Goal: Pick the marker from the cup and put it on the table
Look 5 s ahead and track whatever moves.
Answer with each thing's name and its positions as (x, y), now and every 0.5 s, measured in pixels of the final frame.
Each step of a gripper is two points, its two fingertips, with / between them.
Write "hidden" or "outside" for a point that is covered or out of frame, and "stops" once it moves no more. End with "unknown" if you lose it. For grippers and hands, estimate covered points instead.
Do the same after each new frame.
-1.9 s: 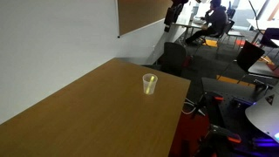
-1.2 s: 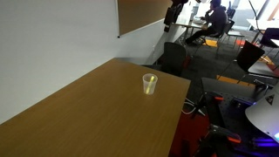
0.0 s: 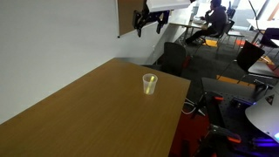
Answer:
gripper: (156, 33)/(139, 36) (155, 35)/(137, 37) (160, 43)/(141, 42) (157, 54)/(141, 49) (154, 60)/(143, 53) (152, 62)/(141, 56) (153, 68)/(143, 61) (154, 75)/(146, 68) (155, 76)/(147, 69) (154, 76)/(148, 72) (155, 76)/(148, 72)

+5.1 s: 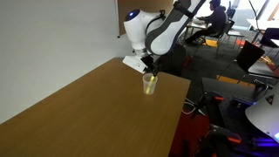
gripper: (155, 76)/(148, 72) (156, 77)/(149, 74) (155, 78)/(148, 75) (153, 78)/(146, 75) (151, 79)/(145, 77) (152, 81)/(146, 78) (152, 82)/(147, 80) (153, 82)/(148, 80) (154, 82)/(149, 79) (153, 81)/(150, 79) (153, 79)/(151, 78)

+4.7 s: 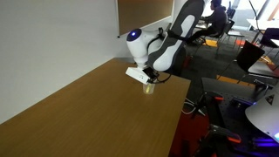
yellow marker: (150, 84) (152, 78) (153, 72) (149, 62) (136, 59) (125, 63) (116, 66) (112, 70) (111, 77) (111, 83) (112, 88)
gripper: (153, 80)/(150, 79) (154, 77)/(151, 76) (157, 68)/(154, 67) (154, 57)/(152, 55) (140, 56)/(137, 54) (129, 59)/(126, 57) (119, 64)/(116, 62) (115, 66)/(112, 65) (114, 74)/(110, 73) (114, 79)/(111, 79) (115, 84)/(112, 84)

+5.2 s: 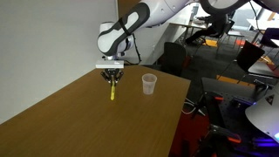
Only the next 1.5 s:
gripper: (115, 86)/(112, 86) (117, 88)/(111, 88) (118, 84)/(104, 84) (120, 81)/(105, 81)

